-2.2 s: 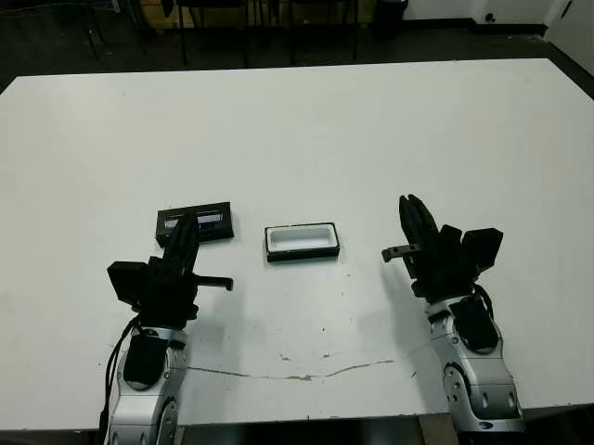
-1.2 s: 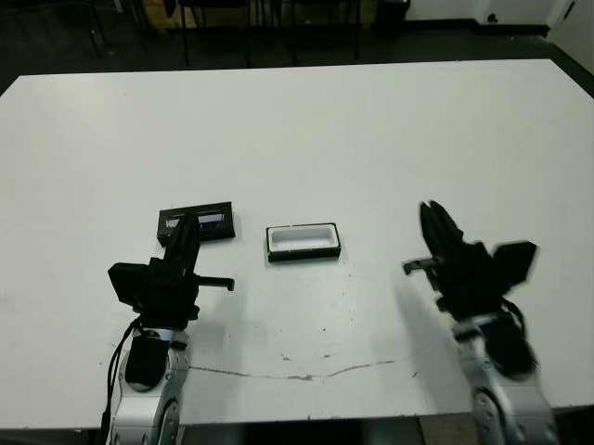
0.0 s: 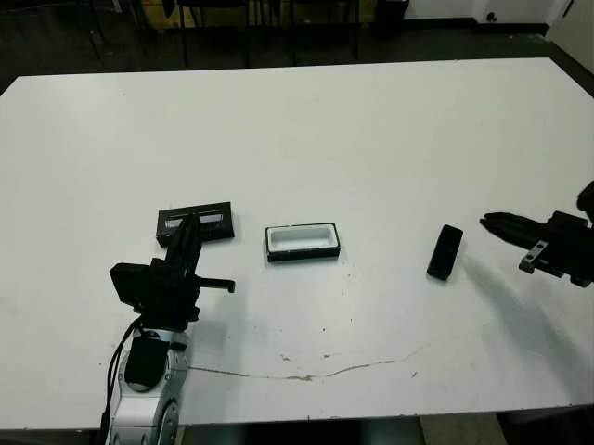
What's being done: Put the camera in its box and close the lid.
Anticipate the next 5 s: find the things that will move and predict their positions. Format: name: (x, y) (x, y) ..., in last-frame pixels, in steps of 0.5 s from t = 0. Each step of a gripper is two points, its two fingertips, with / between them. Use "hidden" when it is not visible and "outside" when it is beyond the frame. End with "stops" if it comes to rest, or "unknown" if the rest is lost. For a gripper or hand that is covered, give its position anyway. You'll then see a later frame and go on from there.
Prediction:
small black camera: (444, 252) (444, 252) (444, 252) (442, 252) (432, 249) (418, 249) stops
right gripper: (480, 221)/(484, 215) (482, 240)/(487, 233) (473, 248)/(476, 242) (453, 246)/(455, 240) (437, 238)/(440, 232) (415, 234)/(418, 226) (424, 225)/(428, 219) (439, 210)/(445, 204) (448, 202)/(459, 195) (424, 233)/(453, 217) (406, 250)/(456, 221)

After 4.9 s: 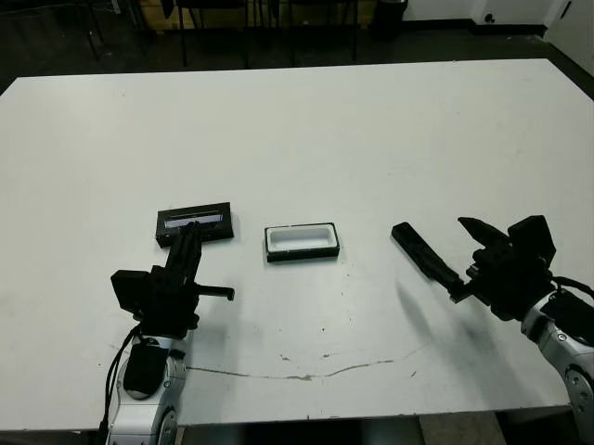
small black camera: (419, 250) (419, 250) (419, 250) (419, 250) (419, 250) (419, 250) (418, 207) (380, 148) (329, 171) (334, 204) (335, 220)
right gripper: (410, 248)/(458, 219) (393, 260)/(449, 230) (390, 268)/(446, 241) (393, 269)/(447, 246) (401, 265)/(441, 248) (412, 262)/(433, 252) (412, 220)/(435, 209) (379, 164)/(399, 146) (338, 184)/(344, 159) (345, 213)/(344, 189) (347, 227)/(345, 204)

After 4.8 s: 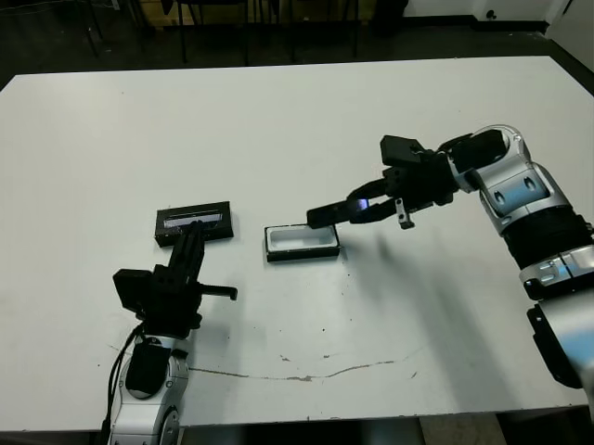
small black camera: (338, 213) (330, 229) (330, 232) (326, 234) (312, 237) (301, 238) stops
left gripper: (193, 222)/(201, 222) (195, 223)/(203, 222) (196, 225)/(204, 224) (199, 226)/(207, 225) (203, 228)/(211, 228) (202, 233)/(210, 233) (201, 234)/(210, 234) (198, 235)/(207, 235) (183, 198)/(191, 200) (165, 151)/(173, 155) (155, 120)/(163, 126)
right gripper: (349, 222)/(348, 197) (343, 236)/(342, 214) (342, 239)/(340, 217) (339, 242)/(337, 220) (329, 247)/(326, 223) (319, 248)/(315, 225) (318, 249)/(314, 225) (332, 268)/(323, 224) (354, 258)/(353, 217) (378, 240)/(387, 210) (399, 224)/(415, 203)

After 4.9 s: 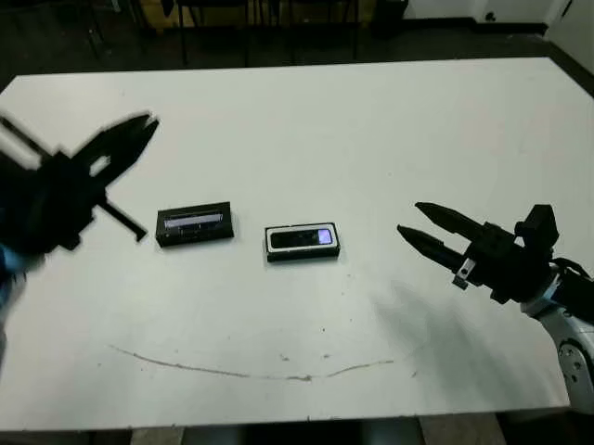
black box lid: (194, 224) (194, 224) (194, 229) (193, 234) (194, 242) (197, 250) (200, 255) stops
left gripper: (150, 113)/(158, 120) (175, 147)/(182, 153) (189, 191)/(195, 196) (177, 218)/(182, 223) (158, 235)/(164, 240) (156, 252)/(163, 256) (152, 236)/(158, 242) (125, 181)/(131, 185) (172, 164)/(189, 172) (185, 215)/(226, 238) (180, 222)/(233, 260)
right gripper: (397, 226)/(415, 204) (406, 215)/(416, 200) (412, 209)/(417, 200) (410, 214)/(416, 206) (406, 218)/(411, 210) (403, 218)/(408, 210) (402, 217)/(408, 209) (401, 219)/(407, 210) (404, 218)/(408, 210) (402, 221)/(407, 212) (402, 223)/(407, 216)

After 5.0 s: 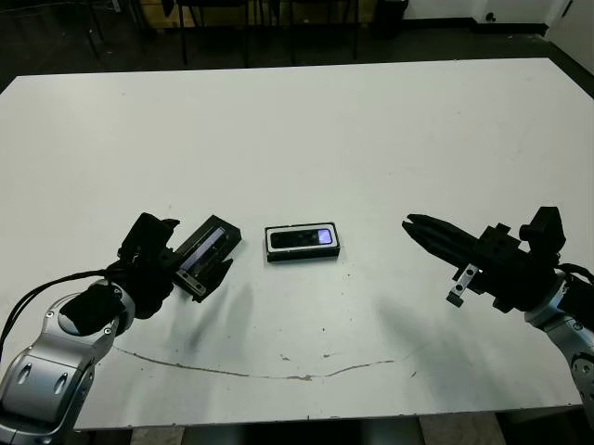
black box lid: (200, 255) (206, 256) (212, 258) (213, 245) (205, 211) (221, 192) (247, 198) (260, 212) (271, 225) (282, 232) (290, 234)
left gripper: (180, 222)/(233, 260) (189, 231)/(236, 266) (198, 240)/(239, 272) (199, 233)/(237, 262) (188, 200)/(225, 227) (207, 178)/(234, 211) (238, 181)/(256, 218) (252, 196)/(266, 231) (263, 210)/(275, 246) (273, 217)/(285, 255) (281, 219)/(293, 258)
right gripper: (402, 223)/(407, 216) (405, 224)/(410, 217) (408, 226)/(413, 218) (410, 225)/(415, 217) (410, 220)/(416, 213) (411, 213)/(417, 206) (412, 211)/(418, 204) (412, 213)/(417, 206) stops

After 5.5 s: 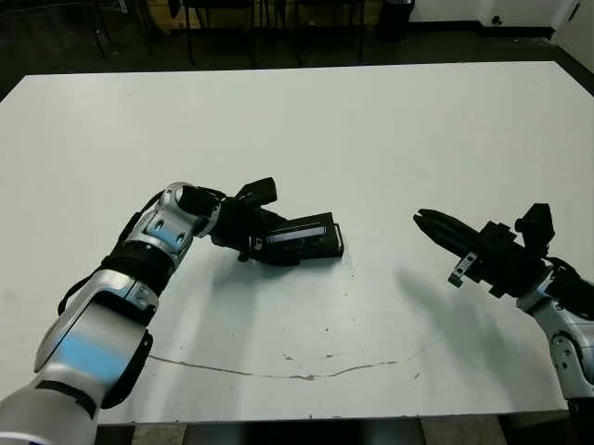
black box lid: (298, 236) (307, 238) (310, 238) (310, 239) (310, 240) (308, 241) (305, 242) stops
left gripper: (289, 222)/(301, 262) (298, 222)/(308, 262) (302, 222)/(310, 262) (302, 222)/(308, 263) (305, 222)/(309, 265) (314, 220)/(314, 268) (309, 220)/(304, 275) (275, 231)/(271, 287) (237, 239)/(235, 298) (251, 199)/(266, 240) (276, 159)/(306, 182)
right gripper: (413, 217)/(419, 210) (412, 220)/(418, 214) (412, 224)/(417, 217) (411, 225)/(416, 218) (411, 224)/(416, 217) (411, 226)/(416, 220) (409, 227)/(414, 220) (406, 228)/(411, 221) stops

